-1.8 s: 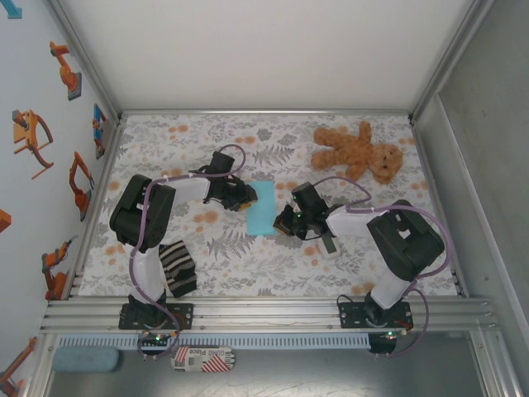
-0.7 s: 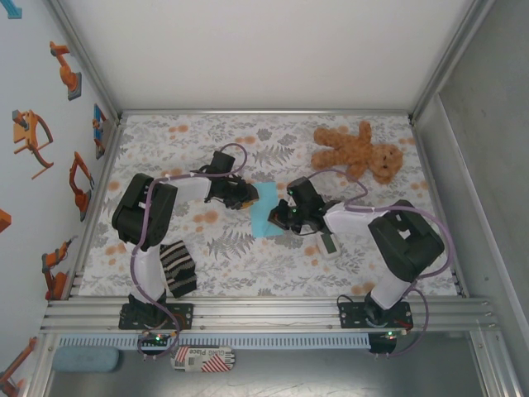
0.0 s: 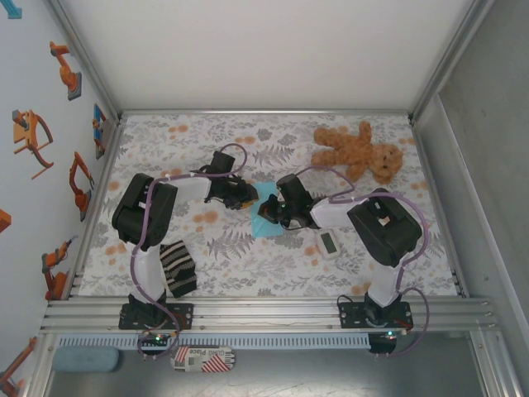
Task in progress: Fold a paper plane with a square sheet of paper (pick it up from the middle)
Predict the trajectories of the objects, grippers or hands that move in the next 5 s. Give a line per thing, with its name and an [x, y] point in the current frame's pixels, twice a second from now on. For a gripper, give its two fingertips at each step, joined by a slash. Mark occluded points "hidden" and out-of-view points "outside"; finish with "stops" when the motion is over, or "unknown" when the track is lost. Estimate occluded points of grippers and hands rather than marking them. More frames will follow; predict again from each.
robot's left gripper: [253, 203]/[258, 200] [253, 203]/[258, 200] [253, 203]/[258, 200] [253, 203]/[258, 200] [253, 203]/[258, 200] [253, 203]/[258, 200] [253, 203]/[258, 200] [224, 185]/[231, 181] [224, 203]/[229, 198] [246, 208]/[247, 208] [254, 210]/[254, 210]

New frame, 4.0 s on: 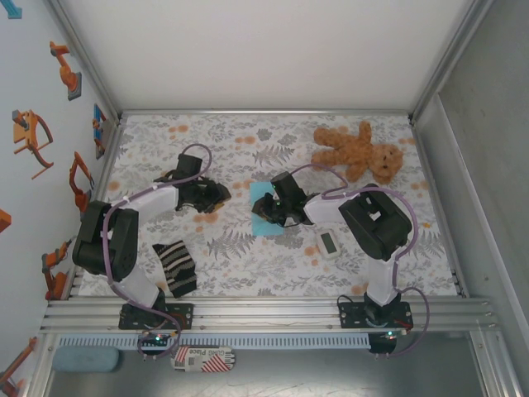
robot's left gripper: [224, 203]/[230, 198] [246, 208]/[247, 208] [254, 211]/[254, 211] [253, 212]/[253, 212] [253, 212]/[253, 212] [253, 212]/[253, 212] [252, 201]/[254, 200] [259, 223]/[259, 223] stops
robot's right gripper: [253, 211]/[257, 214] [258, 214]/[258, 214] [258, 214]/[258, 214] [258, 214]/[258, 214] [260, 212]/[260, 212] [264, 216]/[264, 216] stops

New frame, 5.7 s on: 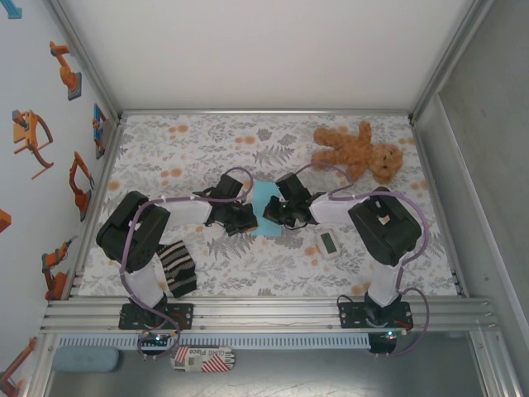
robot's left gripper: [256, 227]/[256, 227] [256, 227]/[256, 227] [256, 227]/[256, 227] [256, 227]/[256, 227] [256, 227]/[256, 227] [256, 227]/[256, 227] [256, 227]/[256, 227] [256, 227]/[256, 227] [262, 216]/[262, 216] [263, 224]/[263, 224] [255, 233]/[255, 233]
robot's right gripper: [265, 215]/[265, 215] [262, 220]/[262, 220] [262, 220]/[262, 220] [285, 206]/[285, 206] [271, 209]/[271, 209] [271, 213]/[271, 213] [280, 202]/[280, 202] [270, 214]/[270, 214] stops

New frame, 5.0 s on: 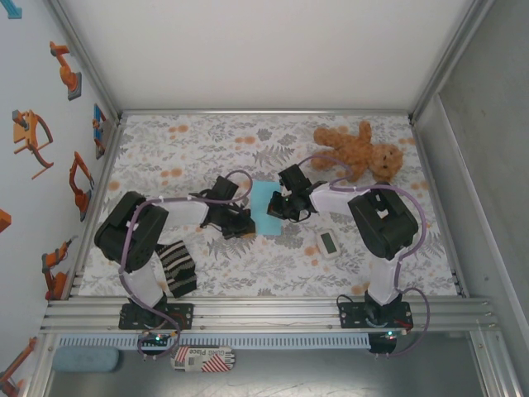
light blue paper: [265, 208] [265, 208] [265, 208] [266, 208] [267, 207] [267, 207] [267, 206] [265, 202] [262, 192] [252, 162] [250, 152]
robot's left gripper: [255, 234]/[255, 234] [251, 218]/[252, 218] [260, 205]/[261, 205] [253, 208]/[254, 207] [253, 207]/[254, 207] [254, 207]/[254, 207] [254, 207]/[254, 207] [247, 205]/[252, 203] [223, 192]/[240, 179] [234, 178]/[245, 165] [241, 167]/[244, 161]
robot's right gripper: [270, 213]/[270, 213] [269, 212]/[269, 212] [273, 200]/[282, 206] [271, 202]/[280, 210] [269, 209]/[277, 215] [267, 208]/[273, 213] [264, 205]/[267, 208] [265, 206]/[266, 207] [262, 186]/[262, 186] [255, 156]/[255, 156] [254, 152]/[254, 152]

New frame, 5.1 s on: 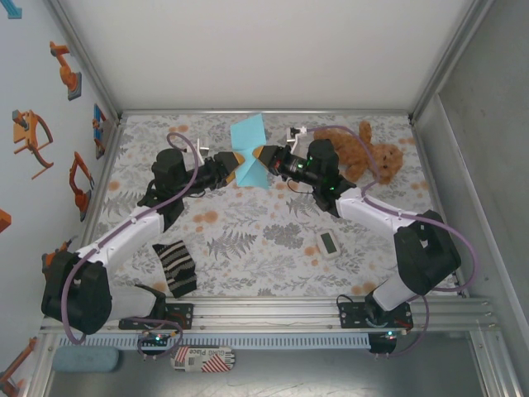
light blue paper: [250, 151] [251, 153] [240, 164] [218, 177] [227, 190] [234, 201] [233, 200] [233, 200] [250, 208] [254, 210] [254, 210]
robot's left gripper: [241, 166]/[244, 161] [243, 163]/[243, 161] [234, 173]/[235, 173] [211, 186]/[212, 187] [233, 202]/[234, 202] [243, 207]/[253, 210] [195, 199]/[217, 190] [173, 212]/[195, 197] [188, 209]/[208, 194] [213, 224]/[230, 208] [231, 228]/[241, 219]
robot's right gripper: [254, 152]/[254, 152] [256, 152]/[256, 154] [285, 157]/[296, 164] [307, 167]/[325, 175] [317, 166]/[335, 174] [320, 172]/[337, 180] [261, 191]/[270, 193] [231, 204]/[238, 206] [249, 215]/[256, 214] [257, 207]/[262, 209] [259, 213]/[265, 215]

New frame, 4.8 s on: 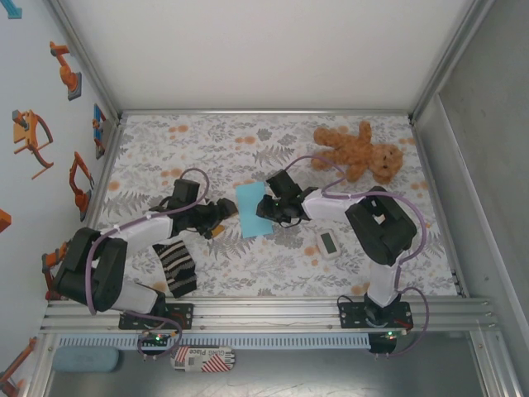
robot's left gripper: [224, 226]/[237, 214] [236, 226]/[244, 220] [240, 227]/[246, 221] [241, 226]/[247, 220] [240, 216]/[246, 211] [243, 215]/[246, 212] [245, 212]/[245, 212] [246, 206]/[246, 206] [246, 206]/[246, 206] [246, 207]/[246, 207] [240, 207]/[245, 202]
robot's right gripper: [259, 213]/[264, 214] [260, 213]/[264, 215] [259, 213]/[264, 215] [260, 213]/[264, 215] [260, 213]/[264, 215] [259, 213]/[264, 215] [259, 204]/[271, 207] [259, 213]/[275, 203] [248, 230]/[260, 213] [252, 220]/[257, 213] [252, 221]/[252, 221]

